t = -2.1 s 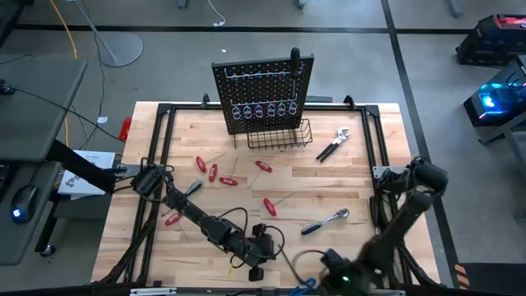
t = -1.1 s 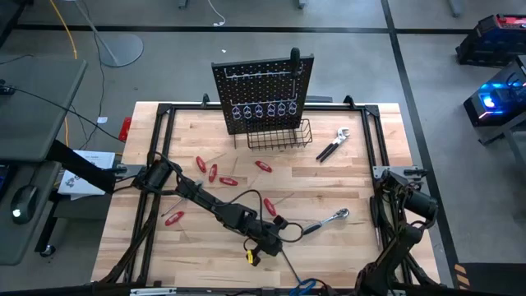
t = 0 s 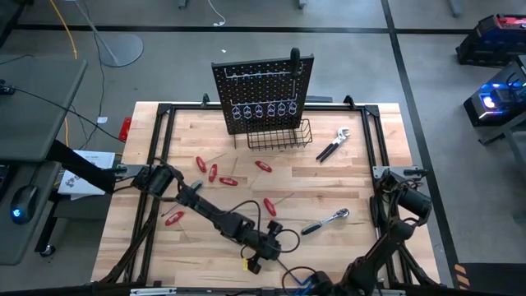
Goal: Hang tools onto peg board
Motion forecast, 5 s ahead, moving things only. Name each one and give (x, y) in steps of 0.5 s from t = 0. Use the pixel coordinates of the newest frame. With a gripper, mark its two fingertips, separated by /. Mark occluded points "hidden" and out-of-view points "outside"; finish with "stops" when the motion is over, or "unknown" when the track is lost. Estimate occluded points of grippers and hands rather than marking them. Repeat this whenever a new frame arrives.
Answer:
blue-handled scissors: (296, 278) (295, 279) (294, 280) (292, 282) (291, 280) (291, 275) (299, 257) (294, 219) (278, 175) (272, 157) (273, 155)
robot's left gripper: (277, 257)/(277, 257) (274, 264)/(274, 264) (274, 265)/(274, 265) (271, 273)/(271, 273) (274, 267)/(274, 267) (279, 246)/(279, 246) (274, 205)/(274, 205) (235, 161)/(235, 164) (239, 149)/(239, 166) (261, 152)/(264, 164) (275, 147)/(279, 157)
robot's right gripper: outside outside outside (293, 294)/(295, 294) (293, 294)/(293, 294) (293, 289)/(294, 289) (320, 271)/(320, 271) (314, 217)/(314, 217) (295, 164)/(295, 164) (293, 146)/(293, 146) (292, 145)/(292, 145)

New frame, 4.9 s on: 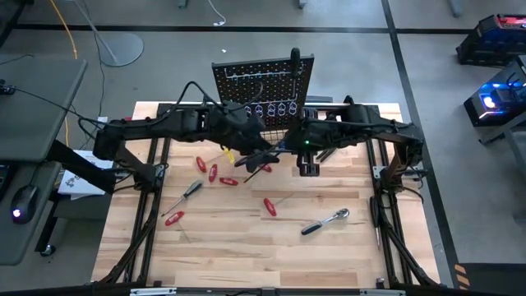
blue-handled scissors: (274, 155) (271, 152) (255, 139) (233, 118) (232, 103) (234, 101) (237, 103) (244, 105) (254, 103) (260, 100) (253, 96)
robot's left gripper: (275, 149)/(278, 159) (277, 150)/(278, 152) (267, 147)/(267, 147) (242, 124)/(242, 124) (250, 111)/(250, 111) (247, 106)/(247, 106) (248, 106)/(248, 106) (252, 110)/(252, 110) (250, 110)/(252, 114) (224, 109)/(227, 112) (213, 91)/(213, 91)
robot's right gripper: (293, 146)/(293, 145) (292, 144)/(292, 144) (296, 144)/(297, 134) (314, 123)/(319, 113) (254, 121)/(260, 114) (237, 113)/(246, 109) (237, 105)/(246, 99) (237, 107)/(244, 102) (248, 100)/(248, 99) (254, 108)/(254, 108) (239, 93)/(239, 93)

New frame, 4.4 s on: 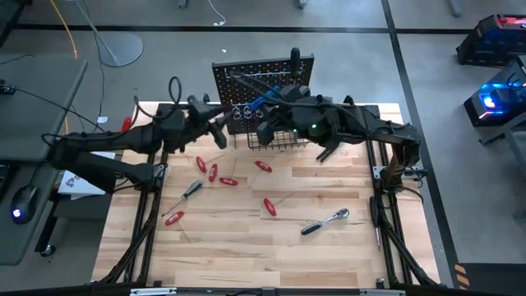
blue-handled scissors: (261, 101) (255, 97) (248, 93) (246, 93) (251, 94) (255, 99) (255, 100) (256, 100) (255, 101) (257, 100) (261, 99)
black pegboard with wire basket: (265, 99) (265, 99) (265, 99) (265, 100) (269, 104) (273, 109) (275, 110) (277, 111) (277, 111) (279, 110) (281, 109)
black-handled screwdriver: (295, 68) (295, 68) (295, 68) (296, 69) (298, 70) (302, 73) (304, 74) (305, 74) (305, 74) (307, 72) (311, 70)
robot's left gripper: (230, 107)/(234, 112) (215, 97)/(215, 97) (213, 81)/(213, 81) (226, 79)/(226, 79) (237, 95)/(237, 95) (246, 109)/(246, 109) (250, 115)/(250, 115) (251, 118)/(251, 118) (251, 118)/(251, 118) (250, 116)/(250, 116) (246, 112)/(246, 112)
robot's right gripper: (259, 105)/(259, 105) (238, 97)/(238, 97) (244, 92)/(244, 92) (240, 103)/(240, 103) (246, 100)/(246, 100) (254, 104)/(254, 104) (256, 103)/(256, 103) (256, 103)/(256, 103) (256, 105)/(259, 101) (260, 108)/(267, 99) (263, 106)/(270, 97)

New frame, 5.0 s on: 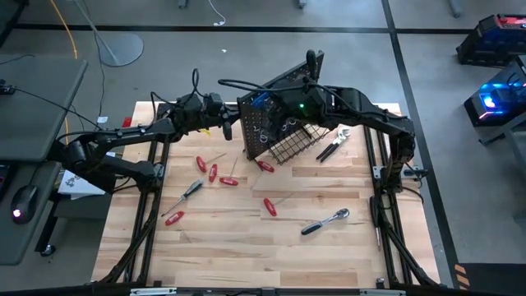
green and grey screwdriver: (185, 196) (185, 196) (185, 196) (185, 196) (185, 196) (185, 196) (185, 196) (185, 196) (186, 196) (193, 198) (218, 176)
red T-handle hex key: (176, 222) (176, 222) (176, 222) (176, 222) (176, 222) (176, 222) (176, 222) (176, 222) (176, 222) (182, 226) (185, 229)
robot's left gripper: (246, 112)/(246, 112) (242, 106)/(242, 106) (241, 104)/(241, 104) (241, 104)/(241, 104) (236, 98)/(236, 98) (231, 124)/(231, 124) (221, 181)/(221, 181) (203, 183)/(205, 188) (188, 182)/(196, 190) (202, 188)/(206, 191) (229, 177)/(233, 181)
robot's right gripper: (263, 106)/(270, 97) (274, 95)/(280, 88) (256, 95)/(256, 95) (252, 101)/(252, 101) (255, 91)/(255, 91) (269, 89)/(269, 89) (281, 122)/(281, 122) (286, 127)/(286, 127) (283, 131)/(283, 131) (295, 150)/(295, 150) (300, 174)/(300, 174)

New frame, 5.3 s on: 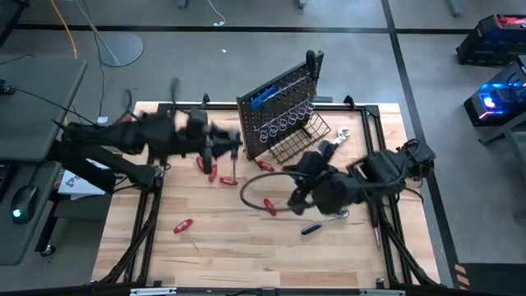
green and grey screwdriver: (234, 160) (228, 123) (228, 114) (262, 110) (295, 105) (327, 95) (304, 70) (288, 77) (309, 84) (316, 71) (317, 62)
robot's left gripper: (241, 134)/(242, 139) (234, 107)/(234, 116) (235, 102)/(234, 111) (251, 108)/(250, 117) (243, 91)/(246, 109) (224, 76)/(229, 85) (226, 77)/(230, 86) (219, 67)/(222, 75) (217, 61)/(220, 68) (226, 63)/(228, 68) (225, 72)/(231, 76)
robot's right gripper: (283, 168)/(283, 168) (243, 137)/(248, 124) (231, 135)/(237, 119) (236, 126)/(237, 122) (278, 119)/(280, 115) (323, 86)/(327, 84) (301, 62)/(305, 61) (276, 69)/(280, 67) (314, 88)/(317, 86) (316, 64)/(318, 62) (303, 62)/(305, 60)

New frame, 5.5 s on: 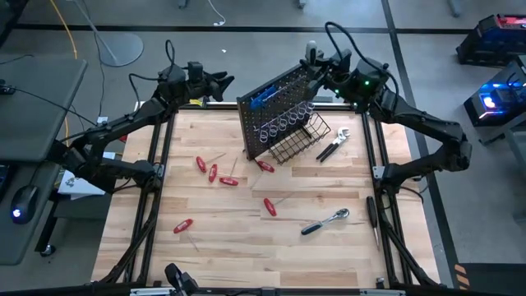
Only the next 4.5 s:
robot's left gripper: (227, 73)/(233, 77) (229, 76)/(235, 80) (229, 76)/(235, 80) (229, 75)/(235, 80) (228, 74)/(234, 79) (222, 69)/(229, 73) (223, 80)/(230, 84) (206, 141)/(214, 146) (196, 157)/(203, 165) (203, 164)/(204, 166)
robot's right gripper: (301, 60)/(303, 58) (291, 66)/(298, 60) (304, 66)/(312, 59) (313, 61)/(323, 54) (327, 58)/(336, 51) (336, 70)/(344, 63) (328, 97)/(333, 90) stops

